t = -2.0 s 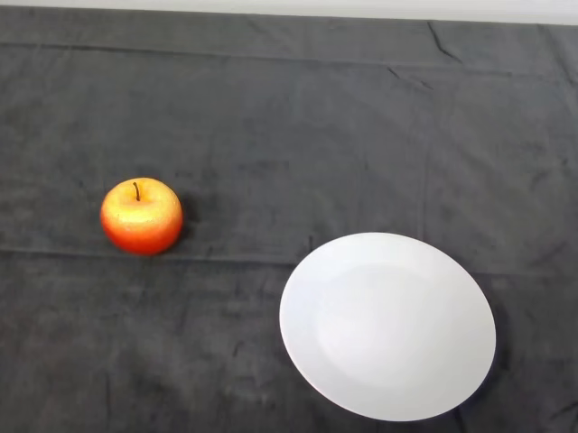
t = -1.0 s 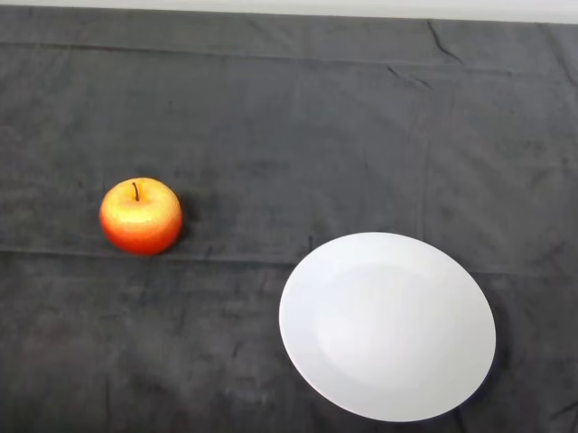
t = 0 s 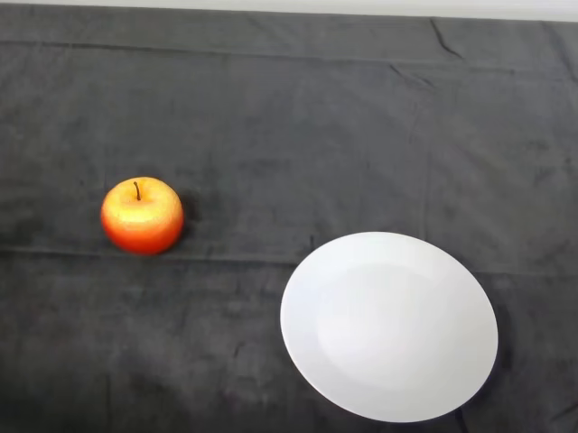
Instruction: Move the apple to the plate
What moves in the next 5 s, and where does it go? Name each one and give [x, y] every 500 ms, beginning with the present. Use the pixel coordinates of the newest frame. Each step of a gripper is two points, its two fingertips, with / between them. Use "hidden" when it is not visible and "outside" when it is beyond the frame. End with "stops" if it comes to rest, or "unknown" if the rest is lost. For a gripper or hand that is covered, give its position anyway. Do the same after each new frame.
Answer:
red-yellow apple: [141, 216] [141, 216] [141, 216] [141, 216] [158, 224] [172, 216] [185, 166] [268, 140] [354, 189] [399, 268] [388, 300]
black three-fingered gripper: outside [63, 234]/[0, 113] [138, 272]/[64, 128] [172, 290]/[124, 129] [184, 282]/[173, 165] [190, 256]/[193, 170] [207, 211]/[203, 115] [282, 194]/[294, 83] [360, 246]/[390, 135] [397, 326]/[444, 222] [385, 354]/[433, 259]

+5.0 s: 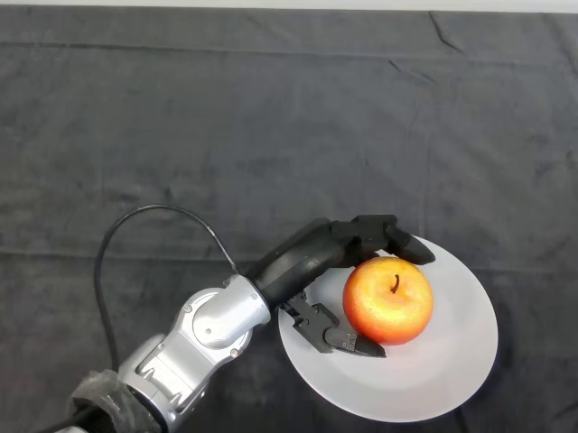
black three-fingered gripper: [385, 354]/[433, 259] [383, 354]/[434, 258] [383, 369]/[431, 213] [341, 362]/[393, 174] [316, 310]/[340, 104] [242, 266]/[234, 51] [140, 232]/[63, 29] [81, 207]/[0, 27] [4, 196]/[0, 36] outside outside

